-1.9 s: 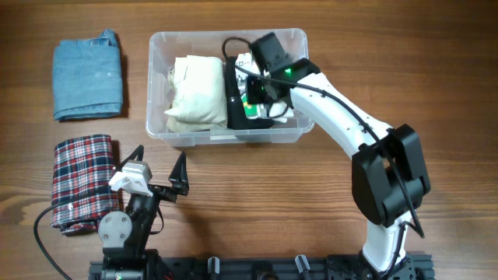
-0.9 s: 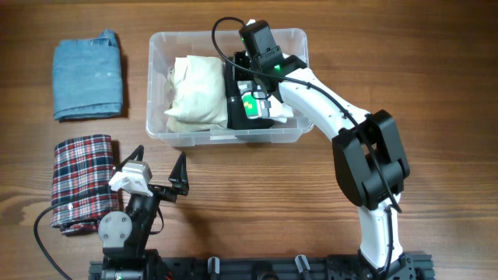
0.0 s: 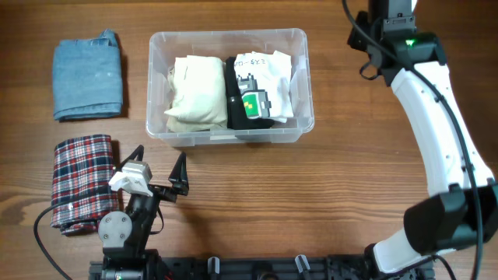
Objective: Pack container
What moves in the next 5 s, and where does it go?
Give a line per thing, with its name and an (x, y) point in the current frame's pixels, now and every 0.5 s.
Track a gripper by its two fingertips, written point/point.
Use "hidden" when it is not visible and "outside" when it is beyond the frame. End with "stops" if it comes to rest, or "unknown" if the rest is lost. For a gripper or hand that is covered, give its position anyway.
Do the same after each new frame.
robot's left gripper: (143, 147)/(183, 153) (143, 147)/(183, 153) (143, 147)/(183, 153) (143, 147)/(183, 153) (147, 143)/(185, 152) (99, 156)/(147, 145) (42, 182)/(93, 168) (69, 150)/(114, 136) (89, 167)/(131, 162) (66, 175)/(107, 162) (74, 179)/(115, 172)
robot's right gripper: (362, 28)/(399, 38) (364, 44)/(404, 56) (413, 37)/(452, 56) (427, 41)/(465, 62) stops

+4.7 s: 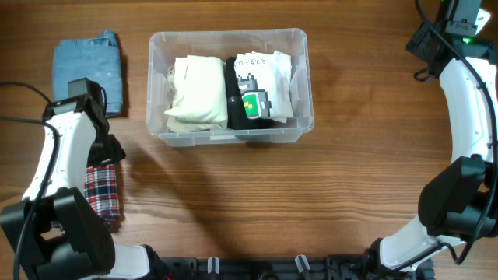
folded plaid shirt: (84, 184) (84, 184) (83, 184) (82, 184) (83, 172) (99, 92) (158, 56) (189, 80) (191, 85) stops
robot's left gripper: (67, 177)/(107, 164) (73, 175)/(115, 169) (76, 182)/(117, 178) (80, 185)/(109, 180) (94, 177)/(96, 176) (87, 81)/(89, 79) (164, 42)/(167, 40) (188, 67)/(191, 66) (187, 77)/(191, 75) (186, 83)/(202, 80) (183, 78)/(215, 69)

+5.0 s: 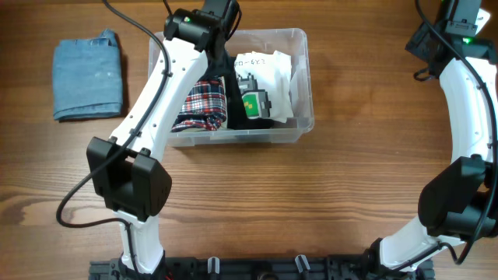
robot's left gripper: (187, 77)/(215, 70) (214, 88)/(219, 86) (211, 87)/(220, 84) (200, 74)/(212, 70) (187, 74)/(207, 67) (75, 72)/(108, 49) (61, 109)/(85, 90) (97, 114)/(101, 109) (109, 109)/(109, 109) (63, 65)/(63, 65) (87, 92)/(87, 91)

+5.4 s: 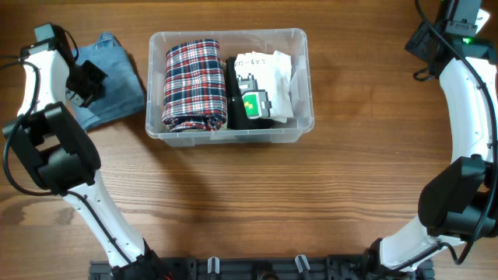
folded blue jeans: (102, 82) (105, 82) (105, 82) (105, 82) (105, 82) (105, 82) (105, 80) (108, 58) (159, 34) (279, 47) (270, 60)
robot's left gripper: (107, 96)/(107, 96) (84, 103)/(100, 79) (69, 109)/(83, 83) (67, 102)/(86, 77) (73, 103)/(91, 79) (81, 100)/(96, 78) (93, 92)/(93, 91) (63, 61)/(64, 59) (176, 26)/(178, 26) (267, 39)/(269, 39) (259, 54)/(261, 53)

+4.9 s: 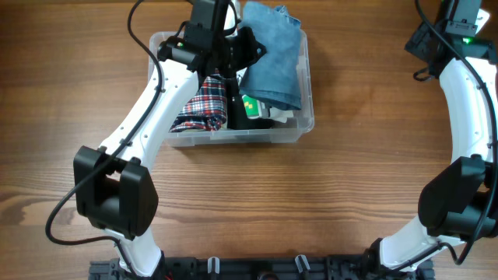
folded blue jeans: (271, 58) (268, 72) (265, 78) (263, 80) (259, 82) stops
robot's left gripper: (261, 52)/(263, 51) (253, 69)/(255, 67) (238, 81)/(262, 66) (235, 69)/(257, 57) (211, 58)/(217, 54) (244, 55)/(244, 55) (245, 70)/(245, 70) (239, 59)/(248, 56) (201, 79)/(242, 68) (198, 86)/(239, 75) (197, 96)/(239, 90)

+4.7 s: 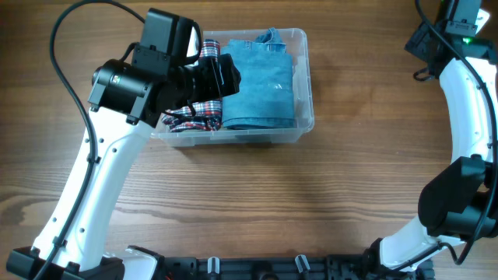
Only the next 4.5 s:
robot's left gripper: (197, 89)/(239, 78) (198, 97)/(241, 97) (184, 112)/(226, 117) (155, 154)/(193, 158) (142, 152)/(184, 161) (136, 146)/(179, 156) (133, 139)/(178, 149) (141, 141)/(182, 150) (145, 146)/(185, 154) (145, 146)/(185, 154)

